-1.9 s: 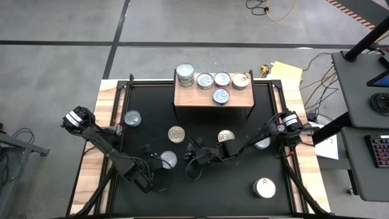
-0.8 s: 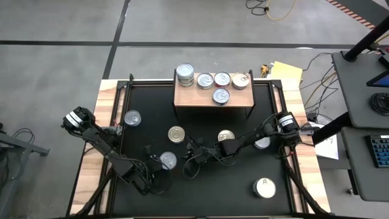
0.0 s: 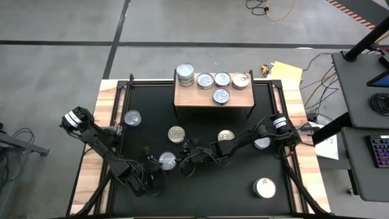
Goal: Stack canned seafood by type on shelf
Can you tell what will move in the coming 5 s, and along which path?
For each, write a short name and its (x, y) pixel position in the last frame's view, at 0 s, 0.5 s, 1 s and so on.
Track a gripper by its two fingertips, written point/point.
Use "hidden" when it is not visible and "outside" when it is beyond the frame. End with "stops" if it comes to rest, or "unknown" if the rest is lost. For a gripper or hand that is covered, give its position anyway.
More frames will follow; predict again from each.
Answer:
blue-labelled tuna can: (168, 161) (168, 162) (168, 163) (167, 164) (167, 165) (167, 166) (175, 165) (182, 163) (189, 158) stops
left gripper: (161, 156)/(168, 168) (161, 157)/(169, 170) (161, 158)/(169, 171) (160, 159)/(168, 172) (160, 160)/(167, 173) (158, 160)/(166, 175) (156, 158)/(164, 171) (154, 156)/(161, 168) (164, 156)/(167, 165) (176, 156)/(175, 165) (182, 155)/(181, 166)
right gripper: (180, 152)/(175, 161) (178, 154)/(174, 162) (176, 156)/(171, 164) (171, 158)/(168, 165) (170, 161)/(168, 167) (170, 162)/(169, 167) (176, 161)/(176, 166) (182, 159)/(183, 164) (190, 155)/(191, 159) (193, 153)/(196, 157) (194, 153)/(197, 160)

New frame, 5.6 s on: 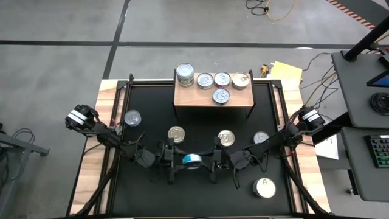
blue-labelled tuna can: (192, 161) (192, 159) (181, 156) (179, 155) (178, 155) (179, 155) (180, 156) (182, 153) (187, 142) (197, 132) (202, 123)
left gripper: (189, 154)/(188, 167) (188, 154)/(188, 163) (179, 151)/(181, 157) (176, 154)/(179, 155) (176, 156)/(179, 154) (176, 156)/(179, 154) (177, 156)/(181, 155) (178, 154)/(181, 153) (176, 148)/(179, 146) (173, 146)/(176, 134) (168, 132)/(166, 120)
right gripper: (196, 154)/(199, 163) (196, 151)/(198, 164) (210, 146)/(213, 167) (208, 164)/(207, 169) (200, 171)/(198, 167) (195, 166)/(196, 161) (186, 160)/(184, 157) (187, 158)/(185, 155) (192, 148)/(190, 145) (200, 138)/(199, 133) (204, 130)/(205, 124)

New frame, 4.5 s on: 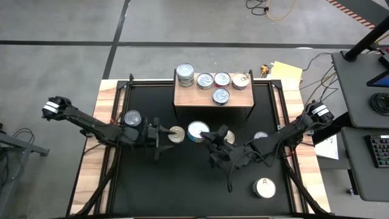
blue-labelled tuna can: (198, 131) (202, 122) (206, 113) (201, 109) (195, 105) (190, 102) (189, 101) (189, 100) stops
left gripper: (173, 146)/(176, 133) (168, 131)/(165, 119) (166, 129)/(163, 118) (167, 129)/(164, 118) stops
right gripper: (201, 137)/(200, 133) (204, 129)/(206, 123) (206, 119)/(209, 113) (201, 114)/(202, 108) (194, 110)/(194, 105) (189, 107)/(187, 102) (189, 106)/(186, 101) (188, 105)/(184, 100) (187, 105)/(186, 94) (187, 105)/(187, 92) (187, 106)/(190, 87)

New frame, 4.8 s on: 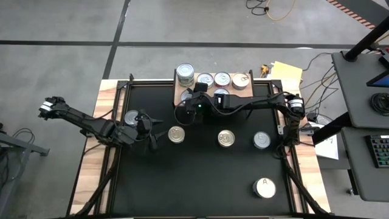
left gripper: (167, 131)/(164, 121) (167, 131)/(164, 121) (167, 132)/(164, 121) (167, 132)/(164, 121) (166, 133)/(163, 122) (166, 133)/(163, 122) (166, 133)/(163, 122) (166, 133)/(163, 122) (166, 135)/(163, 123) (164, 140)/(161, 123) (160, 144)/(156, 123)
right gripper: (186, 105)/(188, 89) (188, 107)/(191, 86) (193, 110)/(196, 93) (197, 114)/(201, 100) (197, 106)/(198, 93) (196, 110)/(199, 98) (195, 108)/(198, 97) (195, 102)/(197, 94) (193, 101)/(194, 94) (194, 108)/(194, 101) (198, 123)/(198, 115)

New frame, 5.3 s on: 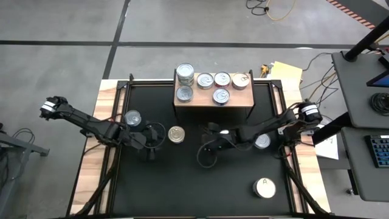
left gripper: (154, 145)/(152, 123) (150, 140)/(147, 119) (146, 133)/(143, 113) (142, 129)/(141, 110) (139, 129)/(140, 110) (137, 129)/(139, 110) (135, 128)/(138, 111) (134, 128)/(138, 111) (133, 127)/(137, 112) (134, 130)/(138, 115) (135, 132)/(139, 118)
right gripper: (201, 133)/(200, 127) (210, 139)/(210, 133) (216, 136)/(214, 133) (216, 136)/(215, 133) (218, 135)/(216, 132) stops

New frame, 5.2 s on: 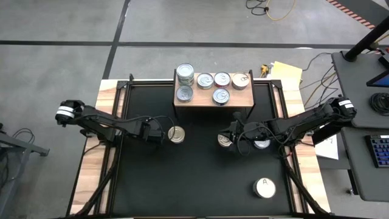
silver-topped can: hidden hidden hidden hidden (153, 151) (153, 152) (158, 159) (160, 164) stops
left gripper: (136, 133)/(140, 119) (137, 137)/(142, 123) (138, 145)/(145, 131) (139, 154)/(146, 140) (146, 159)/(153, 144) (150, 161)/(158, 145) (155, 168)/(162, 152) (158, 173)/(164, 156) stops
right gripper: (219, 134)/(218, 131) (219, 134)/(218, 131) (219, 136)/(217, 133) (218, 138)/(216, 136) (216, 142)/(215, 140) (216, 148)/(214, 145) (217, 153)/(215, 151) (219, 155)/(217, 153) (222, 158)/(220, 155) (224, 162)/(222, 159) (226, 164)/(224, 161)

